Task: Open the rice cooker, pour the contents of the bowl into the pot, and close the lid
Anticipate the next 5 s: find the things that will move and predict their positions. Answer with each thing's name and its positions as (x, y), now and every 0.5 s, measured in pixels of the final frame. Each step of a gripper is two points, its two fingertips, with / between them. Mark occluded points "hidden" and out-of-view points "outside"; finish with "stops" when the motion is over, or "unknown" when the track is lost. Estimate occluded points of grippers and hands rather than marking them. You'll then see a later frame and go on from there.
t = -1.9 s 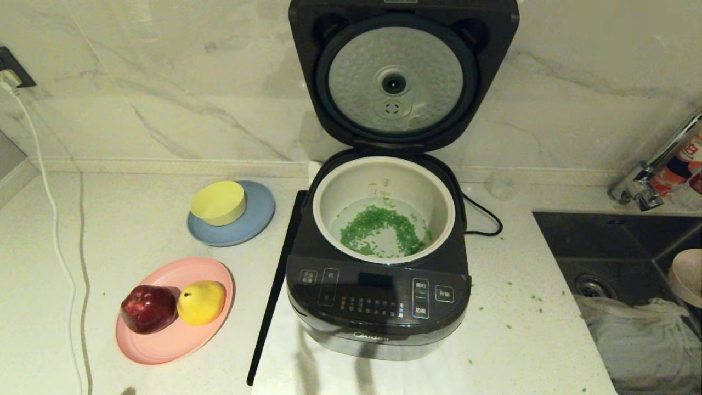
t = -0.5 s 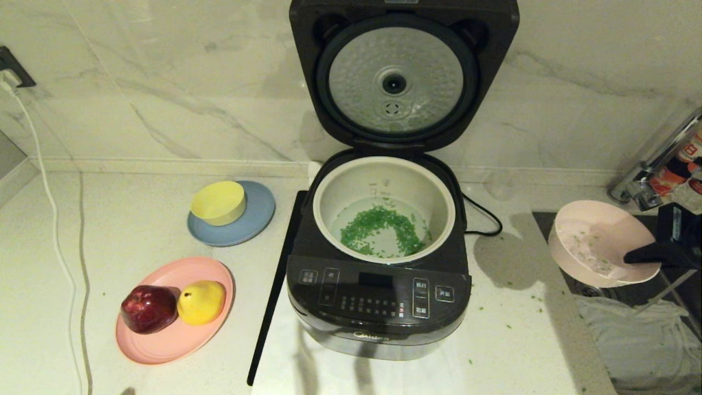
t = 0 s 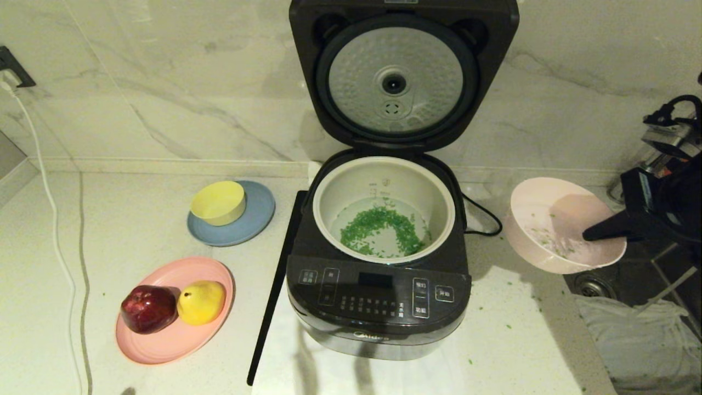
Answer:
pink bowl: (566, 225) (498, 208) (444, 202) (404, 204) (397, 193) (396, 174) (393, 165) (393, 166) (393, 172) (393, 175) (395, 184)
robot's right gripper: (581, 236)/(582, 236) (522, 213)/(523, 213) (455, 201)/(456, 201) (430, 207)/(432, 207) (425, 191)/(427, 191) (424, 163)/(425, 163) (416, 147)/(417, 146) (414, 146)/(416, 145) (415, 153)/(416, 152) (415, 155)/(417, 154) (417, 163)/(418, 163)

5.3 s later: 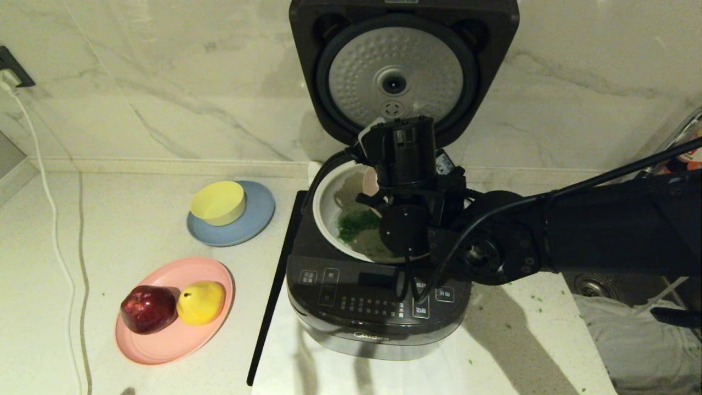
pink bowl: (396, 190) (398, 182) (399, 178) (400, 180) (397, 159) (387, 130) (386, 144) (383, 155) (379, 160) (384, 156) (408, 119)
robot's right gripper: (418, 169)/(419, 168) (419, 156)/(420, 155) (421, 158)/(422, 157) (423, 156)/(424, 155) (421, 137)/(422, 136) (414, 112)/(415, 111) (415, 130)/(416, 130) (413, 143)/(414, 143) (409, 148)/(410, 148) (411, 147)/(413, 147) (445, 103)/(446, 103)

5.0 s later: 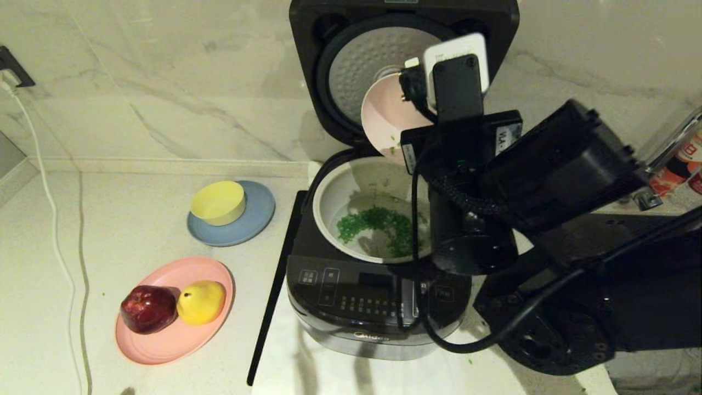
pink bowl: (408, 119) (453, 126) (531, 158) (547, 180) (562, 213) (565, 258) (553, 275) (541, 290) (529, 305) stops
robot's right gripper: (445, 103)/(446, 103) (491, 98)/(493, 97) (575, 131)/(577, 130) (580, 162)/(581, 162) (588, 207)/(589, 207) (585, 257)/(586, 258) (569, 297)/(570, 297) (554, 308)/(555, 309) (547, 311)/(548, 311) (538, 308)/(558, 315) (545, 275)/(585, 293)

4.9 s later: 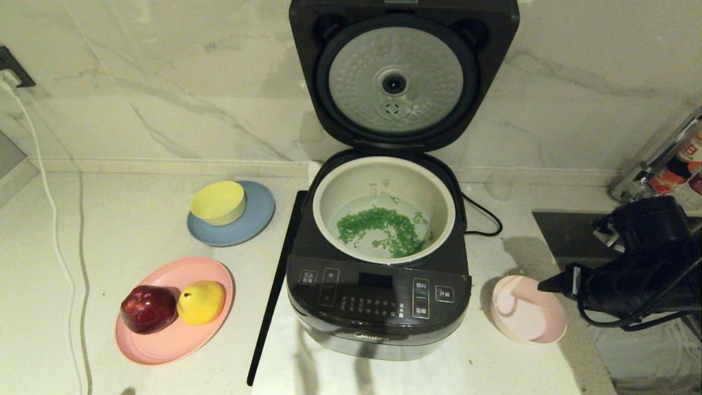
robot's right gripper: (538, 286)/(575, 302) (575, 261)/(604, 275) (625, 255)/(626, 255) (644, 248)/(645, 248) (654, 247)/(656, 248) (678, 230)/(679, 231) (675, 221)/(676, 222) (669, 209)/(670, 209) (663, 203)/(664, 203) (659, 195)/(660, 195) (651, 192)/(652, 192)

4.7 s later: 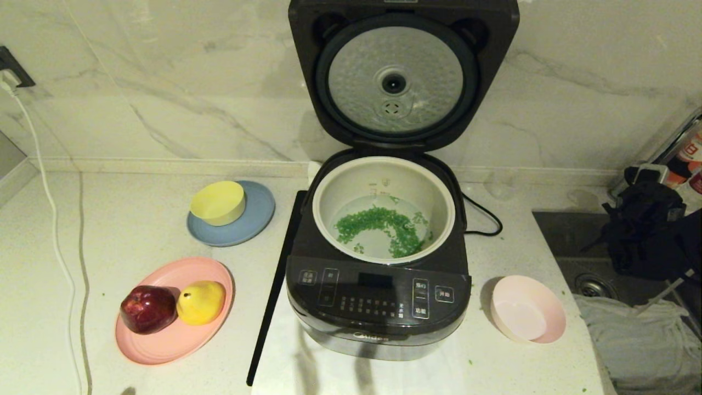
robot's right gripper: (656, 194)/(657, 194) (649, 190)/(650, 190) (653, 187)/(654, 188) (651, 172)/(652, 172) (627, 126)/(628, 127) (578, 83)/(578, 84) (559, 52)/(559, 53) (530, 56)/(530, 57) (503, 55)/(503, 56) (493, 51)/(493, 51) (483, 64)/(483, 64)

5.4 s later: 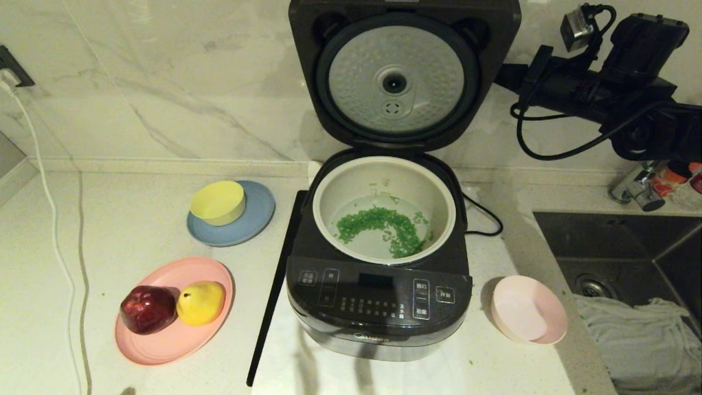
black rice cooker lid: (399, 70) (399, 70) (399, 73) (397, 96) (393, 122) (388, 159) (382, 196) (381, 206) stops
robot's right gripper: (479, 69)/(480, 70) (471, 73)/(471, 73) (468, 67)/(468, 68) (469, 75)/(469, 76) (453, 105)/(453, 106) (446, 174)/(446, 175) (433, 222)/(434, 223) (430, 229)/(430, 229) (449, 191)/(449, 191) (464, 200)/(465, 201) (453, 272)/(454, 273)

